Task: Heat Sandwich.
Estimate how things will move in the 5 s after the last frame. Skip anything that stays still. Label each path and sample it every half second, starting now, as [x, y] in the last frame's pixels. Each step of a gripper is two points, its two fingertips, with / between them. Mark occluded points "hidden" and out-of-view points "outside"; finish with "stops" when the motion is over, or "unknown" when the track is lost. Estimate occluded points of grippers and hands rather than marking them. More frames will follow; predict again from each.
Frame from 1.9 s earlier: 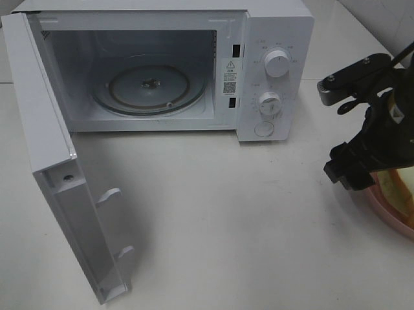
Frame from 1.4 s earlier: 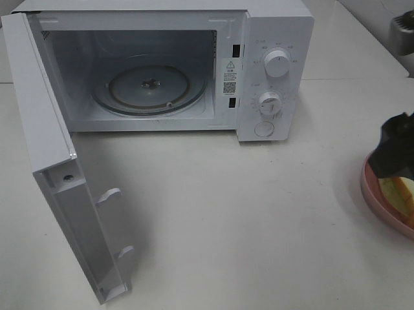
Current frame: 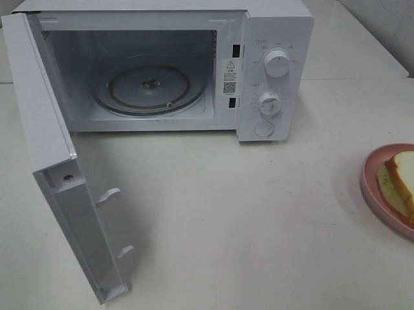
white microwave door: [59, 151] [59, 151] [59, 151] [59, 151] [59, 151] [59, 151] [59, 151] [59, 151] [59, 151] [81, 134] [136, 92]
left gripper: outside outside outside outside outside outside outside outside outside [41, 105]/[45, 138] [105, 99]/[109, 135]

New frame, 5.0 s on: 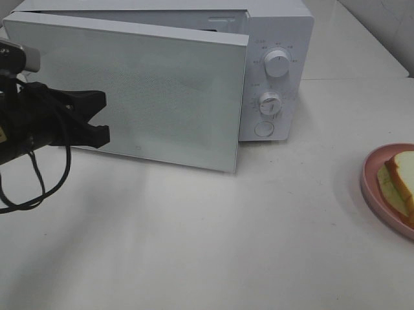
white microwave door: [136, 92] [136, 87] [136, 87] [136, 84] [137, 82] stops
left gripper: [105, 99]/[109, 135] [155, 81]/[164, 116] [197, 70]/[212, 103] [208, 64]/[226, 92] [218, 65]/[237, 92] [228, 66]/[247, 92] [232, 66]/[251, 92] [223, 65]/[244, 86] [197, 76]/[217, 95] [188, 115]/[195, 144] [129, 135]/[131, 178]

